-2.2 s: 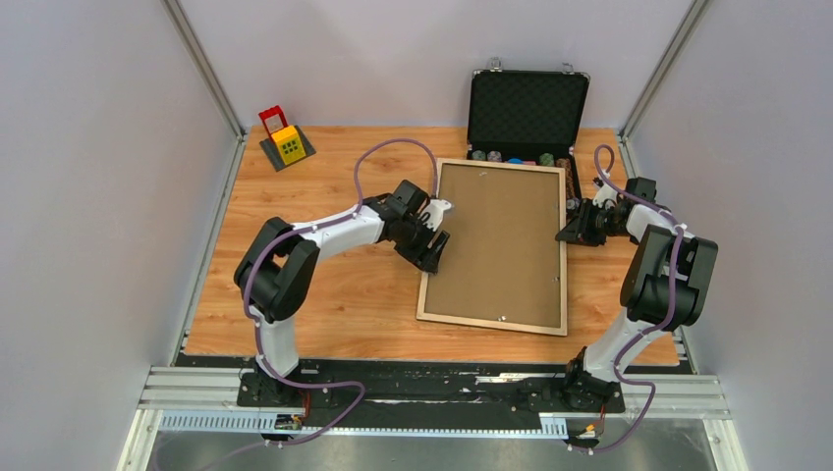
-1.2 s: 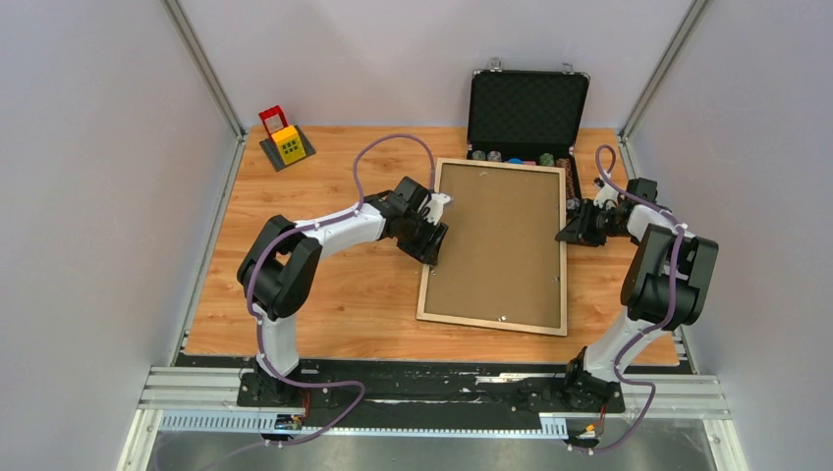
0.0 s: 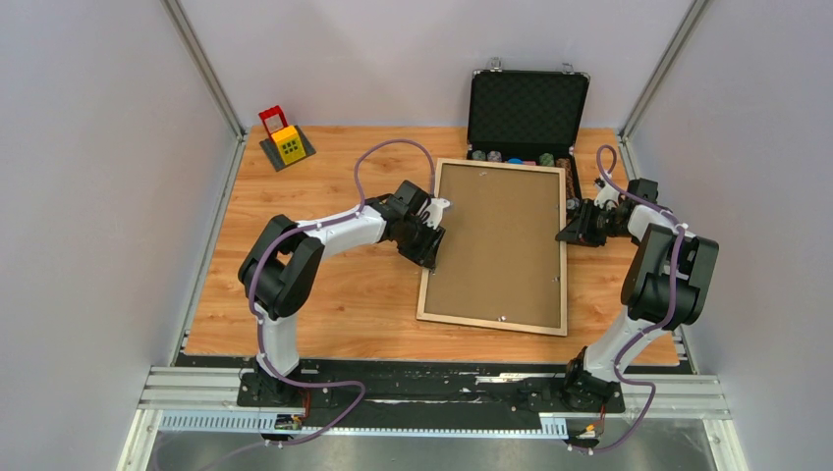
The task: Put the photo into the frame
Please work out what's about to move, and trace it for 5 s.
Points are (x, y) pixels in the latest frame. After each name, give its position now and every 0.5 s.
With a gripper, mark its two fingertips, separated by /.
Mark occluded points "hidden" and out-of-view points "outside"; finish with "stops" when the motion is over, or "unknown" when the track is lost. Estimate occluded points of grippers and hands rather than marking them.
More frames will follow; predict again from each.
wooden picture frame: (496, 242) (496, 242) (496, 242) (495, 242) (492, 243) (486, 243) (457, 248) (429, 252) (404, 266) (398, 277) (416, 275)
robot's left gripper: (425, 262)/(435, 269) (425, 262)/(435, 269) (418, 254)/(438, 267) (411, 236)/(435, 250) (410, 224)/(434, 235) (383, 217)/(408, 224) (344, 205)/(371, 210) (328, 212)/(357, 220) (295, 219)/(326, 224) (285, 227)/(316, 231) (292, 231)/(322, 235)
robot's right gripper: (559, 237)/(562, 239) (559, 237)/(562, 239) (559, 237)/(562, 239) (559, 237)/(562, 239) (559, 237)/(562, 239) (545, 230)/(549, 231) (518, 192)/(521, 191) (456, 197)/(458, 195) (419, 207)/(421, 205) (410, 224)/(411, 222) (429, 220)/(429, 218)

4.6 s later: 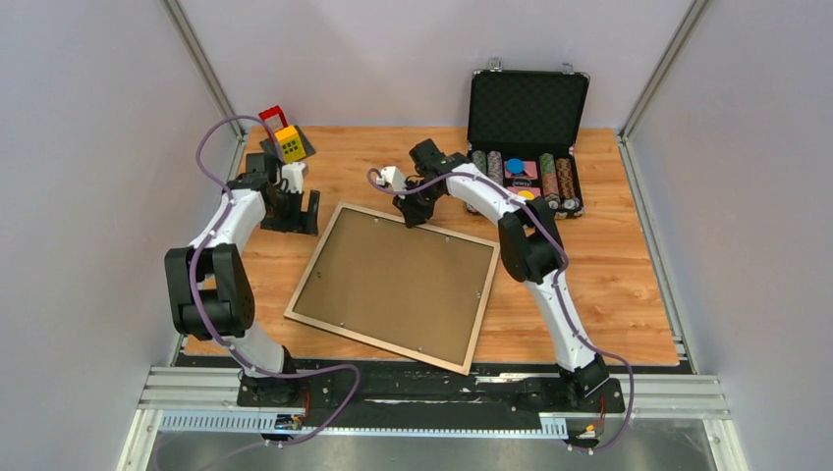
wooden picture frame: (398, 280) (423, 273) stops
robot's left gripper: (288, 230)/(318, 233) (296, 231)/(324, 234) (318, 235)/(343, 241) (328, 250)/(353, 260) (328, 257)/(351, 267) (332, 259)/(353, 268) (335, 260)/(352, 268) (338, 261)/(348, 266) (338, 261)/(346, 265) (338, 261)/(345, 265) (331, 259)/(348, 267)
robot's right gripper: (412, 224)/(412, 222) (434, 219)/(435, 217) stops

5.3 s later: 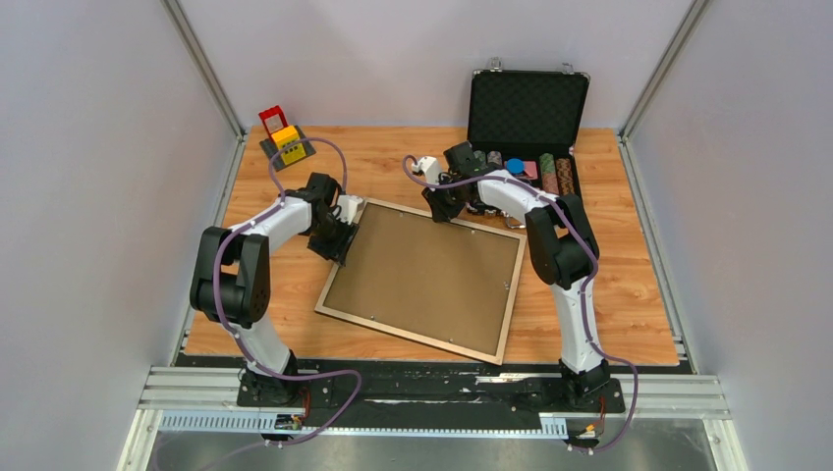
robot's left gripper: (331, 258)/(345, 265) (331, 258)/(344, 265) (332, 261)/(345, 268) (336, 263)/(345, 267) (337, 264)/(344, 267) (338, 264)/(344, 267) (336, 260)/(348, 265) (335, 240)/(355, 250) (345, 232)/(358, 238) stops
robot's right gripper: (435, 220)/(438, 217) (435, 220)/(438, 217) (435, 220)/(438, 217) (435, 220)/(438, 217) (435, 220)/(438, 217) (435, 220)/(438, 217) (435, 220)/(438, 217) (435, 220)/(438, 216) (438, 221)/(448, 208) (484, 244)/(499, 233) (510, 262)/(525, 257)

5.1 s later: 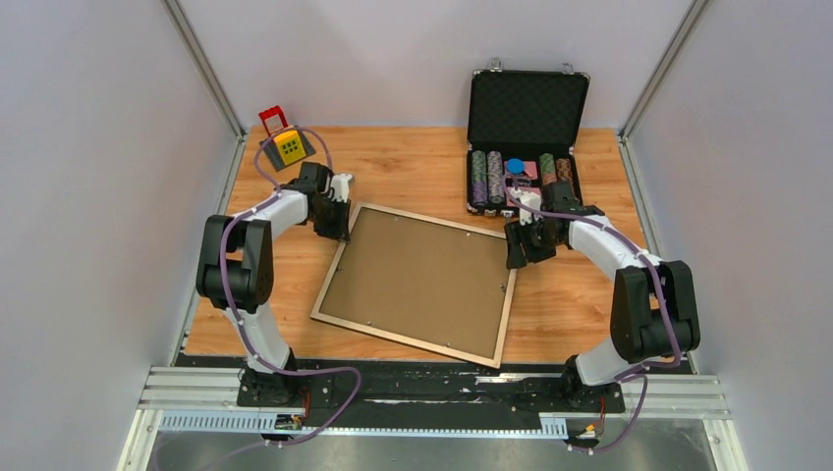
robot's left gripper: (344, 240)/(348, 241) (329, 246)/(333, 246) stops
robot's right gripper: (508, 266)/(523, 261) (496, 270)/(511, 264) (486, 282)/(502, 274) (487, 290)/(503, 282) (484, 285)/(500, 278) (486, 278)/(502, 270) (490, 276)/(502, 270) (493, 274)/(501, 271) (489, 274)/(503, 267) stops

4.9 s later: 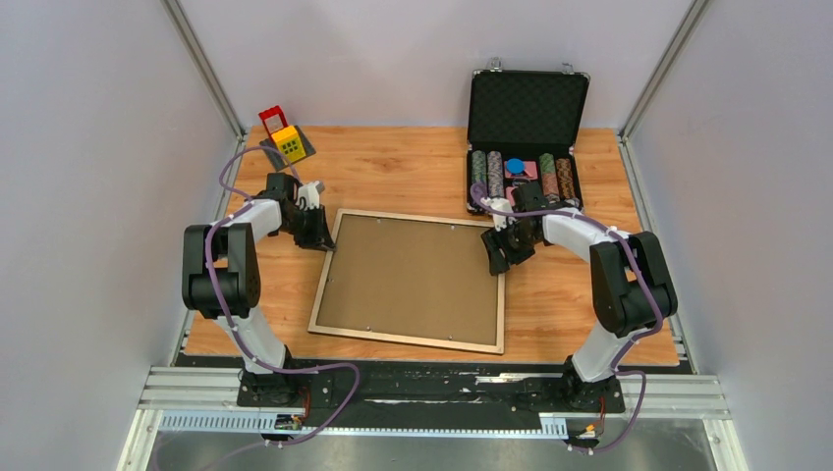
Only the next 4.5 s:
robot's left gripper: (332, 249)/(336, 249) (332, 249)/(336, 249) (333, 251)/(337, 250) (333, 251)/(338, 251) (333, 251)/(338, 251) (325, 243)/(350, 241) (314, 226)/(343, 228) (300, 224)/(332, 228) stops
robot's right gripper: (492, 273)/(505, 265) (494, 272)/(505, 264) (496, 271)/(504, 265) (497, 268)/(509, 260) (496, 256)/(513, 243) (481, 262)/(500, 244) (453, 306)/(463, 280) (436, 342)/(439, 314) (429, 351)/(431, 325) (427, 341)/(427, 339)

